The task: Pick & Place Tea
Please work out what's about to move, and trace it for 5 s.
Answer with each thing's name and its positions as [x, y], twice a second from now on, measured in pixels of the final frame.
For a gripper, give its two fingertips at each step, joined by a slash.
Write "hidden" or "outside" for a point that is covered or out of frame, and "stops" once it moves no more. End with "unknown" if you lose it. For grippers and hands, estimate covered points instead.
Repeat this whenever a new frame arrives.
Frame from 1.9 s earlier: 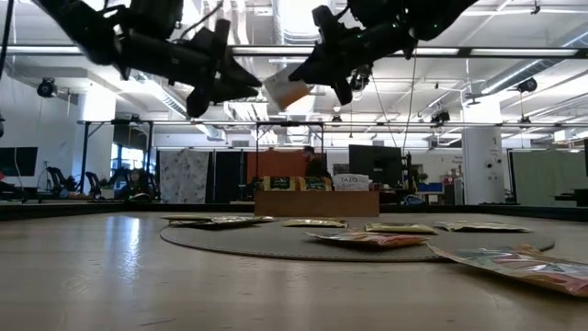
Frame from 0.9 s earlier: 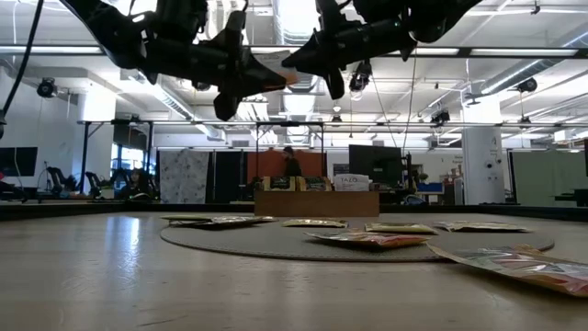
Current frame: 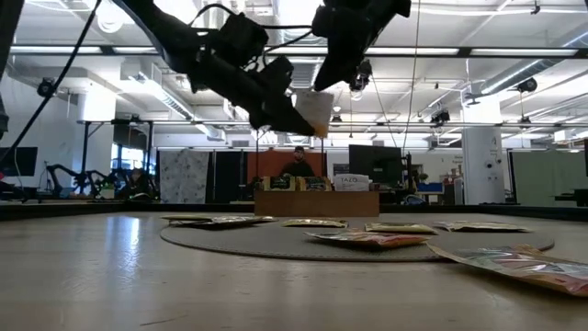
white and orange Tazo tea packet: [312, 113] [319, 102] [322, 105] [332, 125] [347, 160] [349, 183] [351, 189] stops
robot's left gripper: [310, 132]/[310, 132] [319, 122]/[319, 121] [318, 124]/[318, 124] [297, 149]/[303, 145] [278, 155]/[285, 151] [278, 154]/[285, 150] [276, 154]/[283, 151] [255, 156]/[261, 153] [232, 150]/[237, 147] [235, 146]/[238, 142] [251, 121]/[252, 110]
robot's right gripper: [315, 86]/[314, 91] [322, 96]/[321, 99] [323, 103]/[323, 103] [341, 124]/[341, 124] [348, 157]/[348, 157] [350, 181]/[350, 181] [354, 184]/[353, 184] [350, 161]/[350, 161] [354, 141]/[356, 149] [409, 135]/[412, 142] [514, 172]/[514, 177]

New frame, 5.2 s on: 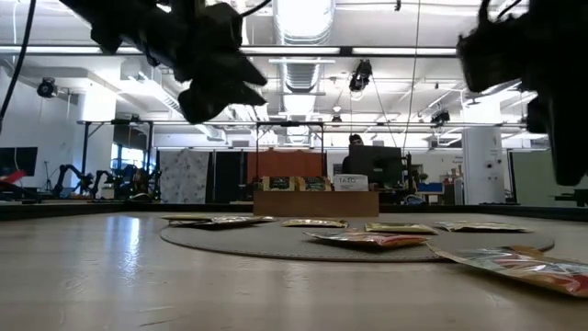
orange and red tea packet: [526, 268] [526, 268] [526, 268] [526, 268] [526, 270] [508, 276] [423, 270] [415, 266] [414, 256] [416, 249] [418, 245]
orange and red tea packet: [367, 239] [367, 239] [367, 239] [367, 239] [367, 239] [367, 239] [367, 239] [367, 239] [365, 238] [352, 234] [350, 234]
robot's left gripper: [263, 99]/[265, 82] [321, 77]/[329, 48] [473, 121]/[501, 70] [522, 194]/[578, 133] [524, 191]/[578, 141] [469, 248]/[512, 218] [436, 247]/[471, 222] [357, 230]/[379, 211] [354, 252]/[371, 246] [371, 187]/[389, 184] [371, 202]/[394, 188]
robot's right gripper: [569, 177]/[567, 183] [539, 129]/[540, 147] [565, 191]/[570, 212] [552, 231]/[559, 245] outside [576, 264]/[576, 292] [510, 224]/[512, 247] [487, 208]/[490, 229] [465, 219]/[469, 234] [474, 227]/[479, 241] [485, 243]/[493, 256]

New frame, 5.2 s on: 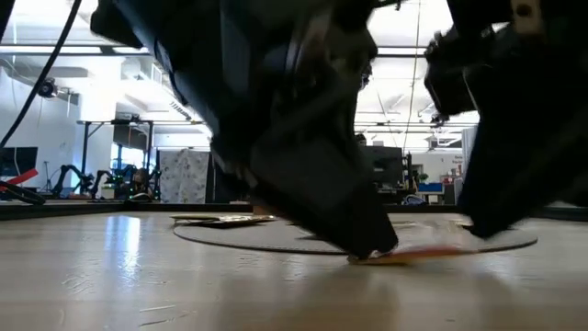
orange and red tea packet: [418, 244] [441, 247] [461, 249] [476, 252] [421, 135] [352, 115] [321, 133] [311, 158] [317, 176] [319, 185] [321, 193]
orange and red tea packet: [349, 234] [342, 236] [336, 237] stops
robot's left gripper: [365, 247]/[387, 240] [387, 267]/[414, 261] [399, 263]/[428, 255] [409, 260]/[439, 254] [346, 102]/[366, 86] [258, 47]/[269, 34] [223, 84]/[231, 72] [225, 88]/[232, 76] [222, 85]/[230, 75] [220, 88]/[228, 79] [220, 89]/[228, 80]
robot's right gripper: [467, 218]/[477, 235] [458, 206]/[477, 223] [452, 223]/[469, 240] [479, 240]/[480, 242] [429, 120]/[429, 120] [360, 105]/[360, 105] [323, 119]/[323, 119] [314, 160]/[314, 160] [317, 170]/[317, 170] [319, 178]/[319, 178] [324, 183]/[324, 182]

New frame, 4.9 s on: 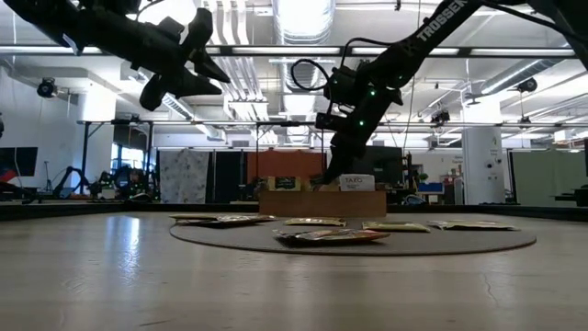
robot's left gripper: [220, 89]/[228, 80] [221, 89]/[229, 79] [221, 89]/[229, 79] [220, 93]/[228, 84] [225, 102]/[232, 90] [219, 79]/[225, 60] [191, 84]/[198, 59] [218, 151]/[224, 131] [250, 182]/[254, 174] [250, 216]/[257, 206] [261, 210]/[271, 194]
robot's right gripper: [324, 183]/[324, 183] [333, 180]/[333, 179] [333, 152]/[334, 156] [336, 145]/[337, 150] [339, 140]/[340, 145] [382, 139]/[382, 145] [350, 66]/[353, 77] [376, 184]/[386, 190] [338, 190]/[348, 201] [383, 239]/[390, 245] [384, 241]/[391, 246]

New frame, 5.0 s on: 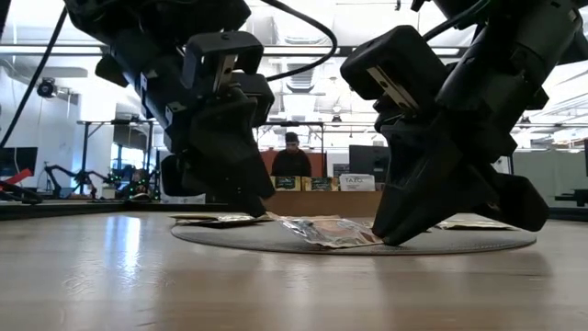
orange and red tea packet: [327, 232] [327, 232] [327, 228] [337, 216] [298, 212] [321, 103] [334, 84] [348, 64] [366, 53] [378, 48] hidden
robot's left gripper: [261, 210]/[271, 194] [274, 237]/[287, 219] [286, 219]/[297, 199] [307, 191]/[307, 191] [261, 200]/[261, 200] [289, 88]/[289, 88] [292, 65]/[292, 65] [311, 54]/[311, 54] [327, 41]/[327, 41] [332, 39]/[333, 37] [287, 11]/[293, 3]
robot's right gripper: [384, 241]/[391, 246] [382, 241]/[389, 246] [380, 240]/[387, 246] [379, 240]/[385, 245] [377, 167]/[381, 174] [370, 60]/[372, 66] [375, 43]/[375, 48] [366, 12]/[366, 37] [371, 25]/[370, 42] [375, 36]/[375, 37] [379, 35]/[379, 36]

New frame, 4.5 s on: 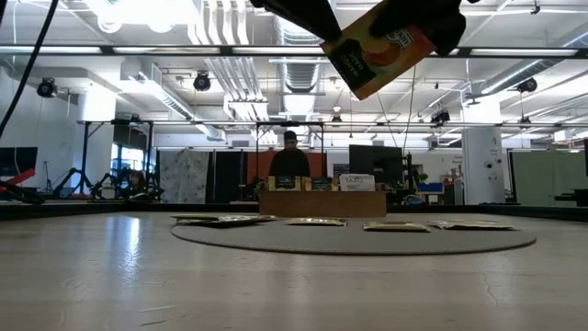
orange and red tea packet: [378, 48] hidden hidden hidden hidden [317, 2] [301, 66] [298, 92] [296, 122] [311, 132] [310, 135]
robot's left gripper: [332, 39]/[333, 37] [287, 11]/[293, 3] [252, 14]/outside outside outside outside [288, 74]/[288, 74] [291, 109]/[291, 109] [286, 126]/[286, 126] [304, 136]/[304, 136] [302, 140]/[302, 140]
robot's right gripper: [375, 36]/[375, 37] [379, 35]/[379, 36] outside outside outside outside [359, 18]/[363, 33] [338, 69]/[338, 73] [307, 92]/[307, 94] [311, 109]/[311, 111] [317, 114]/[317, 116]

